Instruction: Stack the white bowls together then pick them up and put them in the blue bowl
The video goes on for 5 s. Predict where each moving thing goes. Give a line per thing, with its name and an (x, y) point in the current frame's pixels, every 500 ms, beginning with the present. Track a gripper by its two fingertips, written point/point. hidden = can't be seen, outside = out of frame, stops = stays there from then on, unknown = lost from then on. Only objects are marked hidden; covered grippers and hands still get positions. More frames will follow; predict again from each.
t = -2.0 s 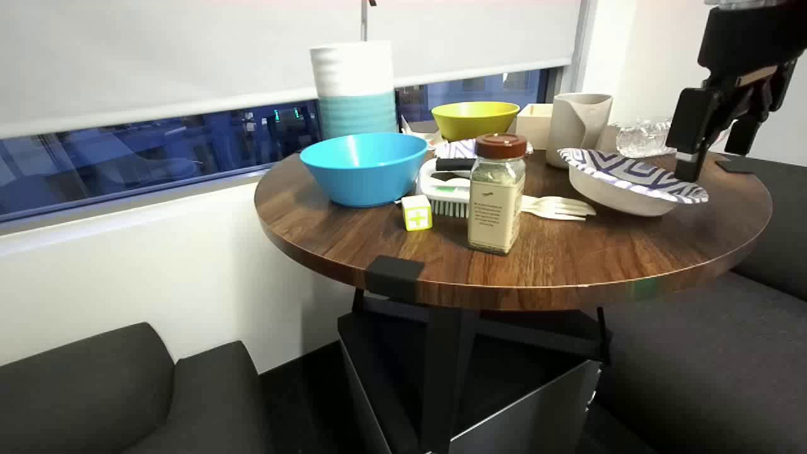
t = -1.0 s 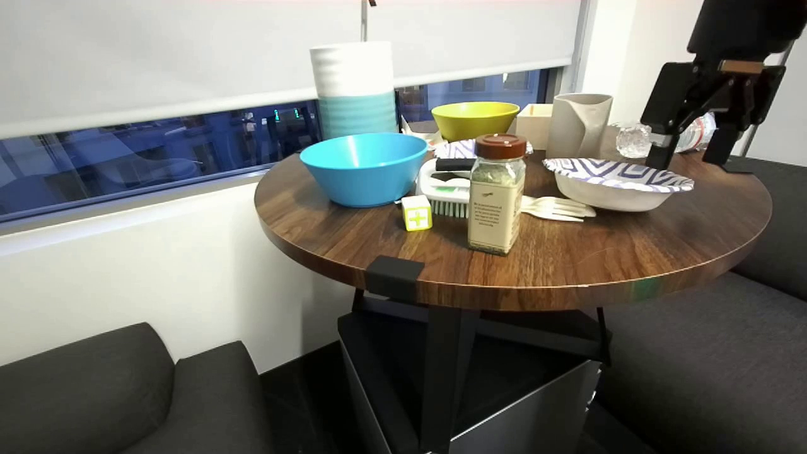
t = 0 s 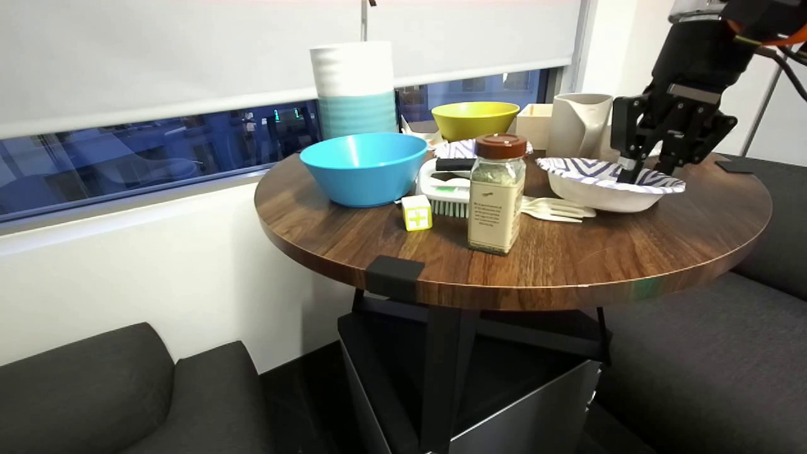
white patterned paper bowl: (610, 183) (589, 170) (569, 153) (554, 131) (528, 124) (496, 130) (483, 134) (485, 137) (483, 140) stops
gripper: (652, 194)/(623, 190) (622, 177)/(618, 176) (612, 151)/(609, 150) (597, 135)/(593, 134) (566, 122)/(562, 121) (533, 131)/(530, 129) (526, 141)/(523, 139) (539, 145)/(516, 136) (547, 151)/(506, 134) (527, 144)/(518, 140) (523, 141)/(521, 141)

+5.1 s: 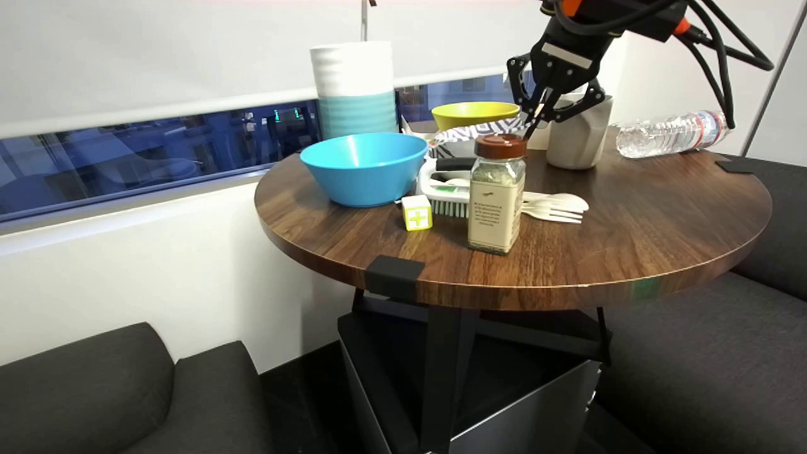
gripper: (523, 141)/(521, 141) (516, 146)/(513, 145) (530, 154)/(498, 140) (532, 159)/(496, 143) (512, 149)/(505, 146) (504, 140)/(503, 140) (508, 152)/(491, 143) (526, 154)/(482, 131) (525, 170)/(487, 152) (510, 166)/(501, 162) (507, 148)/(504, 147)

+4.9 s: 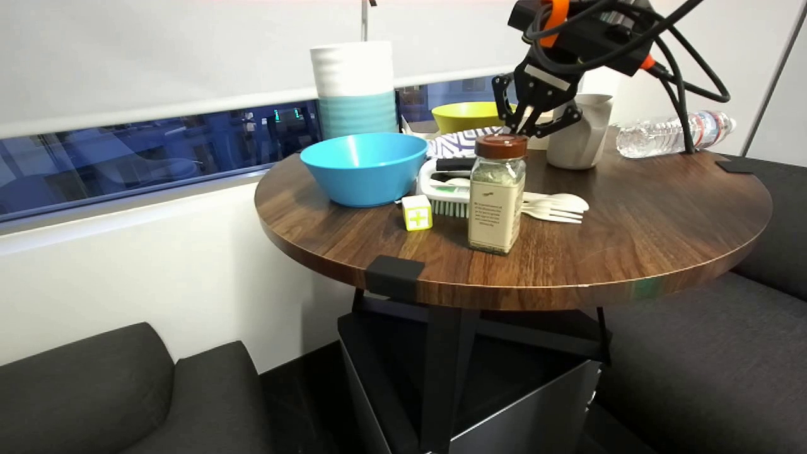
white patterned paper bowl: (472, 148) (464, 117) (446, 82) (413, 99) (380, 116) (360, 132) (366, 147) (369, 155) stops
white patterned paper bowl: (472, 151) (464, 123) (446, 88) (413, 105) (380, 122) (360, 138) (366, 153) (369, 160) stops
gripper: (506, 154)/(504, 153) (504, 119)/(502, 118) (490, 87)/(488, 86) (453, 106)/(450, 104) (419, 114)/(417, 113) (403, 137)/(401, 136) (413, 142)/(390, 131) (441, 110)/(389, 85) (472, 95)/(415, 69) (532, 75)/(485, 54) (591, 46)/(564, 20)

